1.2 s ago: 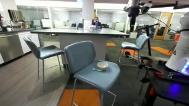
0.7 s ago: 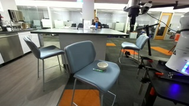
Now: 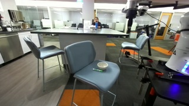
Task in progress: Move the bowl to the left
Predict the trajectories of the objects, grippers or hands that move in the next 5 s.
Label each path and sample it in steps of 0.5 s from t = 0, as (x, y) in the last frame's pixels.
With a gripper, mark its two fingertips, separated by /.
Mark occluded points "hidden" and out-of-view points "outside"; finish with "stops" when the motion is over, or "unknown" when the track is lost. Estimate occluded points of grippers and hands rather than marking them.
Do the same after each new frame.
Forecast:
white bowl: (103, 66) (103, 66) (103, 66) (103, 66) (103, 66) (103, 66) (102, 66) (98, 66) (93, 67) (90, 68) (88, 69)
gripper: (128, 33)/(128, 32) (117, 45)/(115, 47) (116, 56)/(111, 59) (114, 61)/(108, 63) (111, 64)/(104, 65) (110, 67)/(104, 67) (107, 67)/(106, 67) (104, 64)/(103, 64) (99, 66)/(98, 66) (96, 69)/(95, 69) (93, 70)/(92, 70)

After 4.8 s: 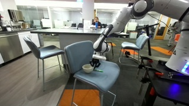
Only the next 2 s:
gripper: (94, 70)/(93, 69) (93, 72)/(92, 72) (94, 71)/(90, 71) (98, 67)/(92, 67) (102, 60)/(97, 61)

